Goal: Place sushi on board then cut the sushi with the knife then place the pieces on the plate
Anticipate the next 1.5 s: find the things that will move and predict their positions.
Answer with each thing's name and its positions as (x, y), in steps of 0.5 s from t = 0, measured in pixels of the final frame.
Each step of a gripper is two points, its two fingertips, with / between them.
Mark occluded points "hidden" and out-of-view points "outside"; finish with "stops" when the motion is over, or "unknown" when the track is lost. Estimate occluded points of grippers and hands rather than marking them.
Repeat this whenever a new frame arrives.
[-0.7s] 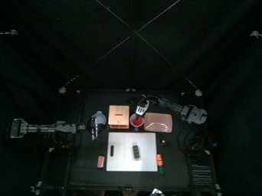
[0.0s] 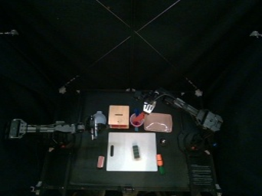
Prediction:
red plastic knife: (140, 117) (138, 123) (138, 132) (138, 135)
left gripper: (108, 128)/(108, 125) (109, 129)/(109, 124) (114, 135)/(113, 126) (118, 142)/(118, 129)
right gripper: (143, 115)/(142, 113) (144, 123)/(144, 121) (145, 132)/(145, 130) (145, 135)/(145, 133)

